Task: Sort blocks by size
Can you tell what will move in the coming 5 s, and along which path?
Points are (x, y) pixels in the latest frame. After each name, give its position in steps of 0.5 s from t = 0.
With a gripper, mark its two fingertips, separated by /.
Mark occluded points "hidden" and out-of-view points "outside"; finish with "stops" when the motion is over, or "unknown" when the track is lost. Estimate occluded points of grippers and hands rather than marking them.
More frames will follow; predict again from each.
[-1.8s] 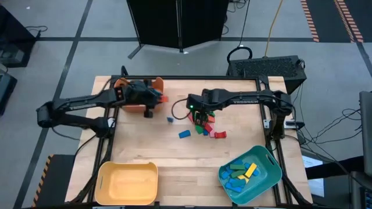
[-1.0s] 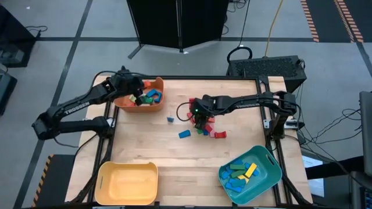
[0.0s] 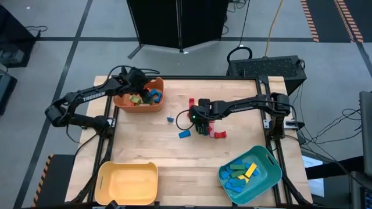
red-orange rectangular block: hidden hidden hidden hidden (188, 119) (185, 119) (181, 119) (177, 120) stops
robot's left gripper: (144, 86)/(148, 91) (144, 84)/(149, 89) (145, 83)/(150, 89) (151, 81)/(155, 89) (162, 87)/(163, 96) (167, 97)/(166, 106) (175, 107)/(172, 115) (177, 113)/(173, 120) (176, 117)/(172, 124) stops
robot's right gripper: (200, 121)/(200, 114) (199, 121)/(199, 117) (198, 121)/(198, 119) (196, 121)/(196, 119) (189, 121)/(189, 119) (180, 119)/(180, 117) (179, 120)/(179, 119) (177, 122)/(177, 121) (176, 122)/(176, 121) stops

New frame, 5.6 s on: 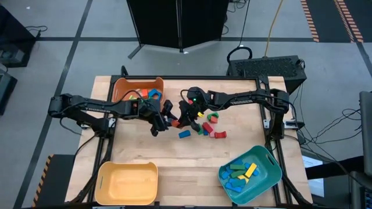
red-orange rectangular block: (176, 124) (176, 122) (176, 123) (176, 124) (177, 120) (174, 110) (167, 101) (159, 91) (156, 93) (154, 95) hidden
robot's left gripper: (178, 120)/(175, 125) (180, 120)/(176, 128) (179, 120)/(175, 127) (179, 122)/(176, 126) (178, 115)/(176, 120) (177, 105)/(176, 110) (168, 93)/(169, 98) (157, 86)/(159, 91) (151, 90)/(153, 94) stops
robot's right gripper: (176, 125)/(176, 124) (176, 124)/(175, 123) (176, 126)/(176, 125) (177, 126)/(176, 125) (176, 121)/(176, 118) (181, 111)/(182, 106) (193, 107)/(195, 102) (198, 112)/(199, 106) stops

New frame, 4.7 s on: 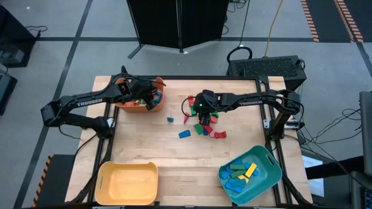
yellow arch block: hidden hidden hidden hidden hidden hidden hidden (193, 109) (189, 112) (185, 117) (180, 121)
robot's left gripper: (152, 89)/(155, 94) (153, 92)/(156, 97) (152, 90)/(156, 97) (157, 87)/(162, 94) (161, 92)/(166, 99) (164, 95)/(169, 103) (166, 98)/(170, 106) (168, 99)/(171, 108) (173, 107)/(174, 116) (175, 110)/(175, 119) (177, 113)/(176, 122)
robot's right gripper: (198, 112)/(199, 107) (197, 114)/(198, 109) (197, 117)/(197, 111) (202, 115)/(203, 110) (201, 114)/(201, 110) (199, 114)/(199, 110) (199, 114)/(199, 113) (196, 113)/(196, 112) (189, 120)/(188, 119) (184, 125)/(184, 123) (183, 126)/(182, 124)

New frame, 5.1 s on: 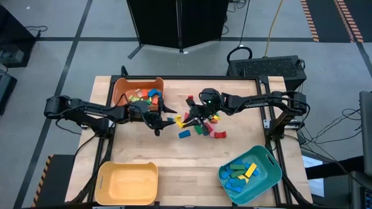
yellow arch block: (180, 122) (179, 124) (178, 124) (178, 125) (177, 120) (174, 111) (170, 103) (163, 97) (155, 92) (152, 91) (155, 96)
robot's left gripper: (177, 113)/(176, 122) (178, 117)/(176, 126) (180, 118)/(178, 128) (181, 119)/(180, 127) (181, 119)/(180, 125) (179, 109)/(179, 115) (168, 97)/(170, 103) (160, 90)/(162, 95) (152, 89)/(155, 93) (148, 89)/(152, 93) (147, 88)/(153, 94)
robot's right gripper: (183, 126)/(182, 125) (183, 128)/(182, 127) (182, 128)/(181, 126) (182, 128)/(182, 127) (183, 129)/(181, 126) (188, 118)/(187, 112) (189, 116)/(188, 109) (189, 113)/(189, 107) (189, 118)/(190, 112) stops

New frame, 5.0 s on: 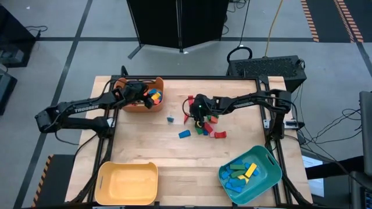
green arch block: hidden hidden hidden hidden (183, 106) (178, 108) (174, 113) (172, 116) stops
robot's left gripper: (147, 88)/(153, 94) (148, 87)/(154, 93) (149, 85)/(156, 91) (152, 87)/(158, 93) (161, 89)/(165, 95) (165, 94)/(168, 101) (167, 100)/(169, 109) (168, 102)/(169, 112) (171, 106)/(169, 116) (175, 106)/(173, 116) (177, 114)/(173, 122)
robot's right gripper: (191, 117)/(192, 111) (192, 116)/(192, 111) (192, 115)/(192, 113) (192, 114)/(192, 114) (188, 111)/(188, 110) (180, 114)/(180, 113) (176, 116)/(176, 116) (176, 117)/(175, 116) (175, 115)/(175, 115) (174, 119)/(174, 118) (173, 122)/(173, 121)

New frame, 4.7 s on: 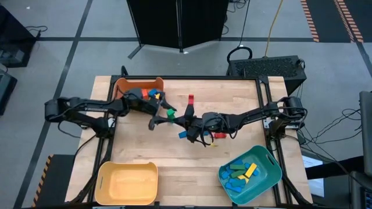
green arch block: (171, 115) (170, 117) (170, 112) (166, 100) (155, 92) (152, 93) (153, 93) (155, 91) stops
robot's left gripper: (177, 111)/(173, 121) (176, 117)/(173, 122) (176, 111)/(174, 115) (170, 98)/(171, 102) (157, 90)/(159, 94) (152, 91)/(154, 95) (150, 89)/(154, 95) (151, 87)/(156, 93) (153, 89)/(157, 95) (156, 90)/(160, 96) (158, 92)/(161, 98)
robot's right gripper: (174, 120)/(174, 119) (173, 122)/(173, 121) (175, 118)/(175, 116) (183, 106)/(183, 101) (186, 100)/(187, 95) (187, 102)/(188, 98) (187, 104)/(188, 100) (190, 106)/(191, 102) (191, 104)/(191, 103) (191, 102)/(191, 101) (183, 105)/(183, 104)

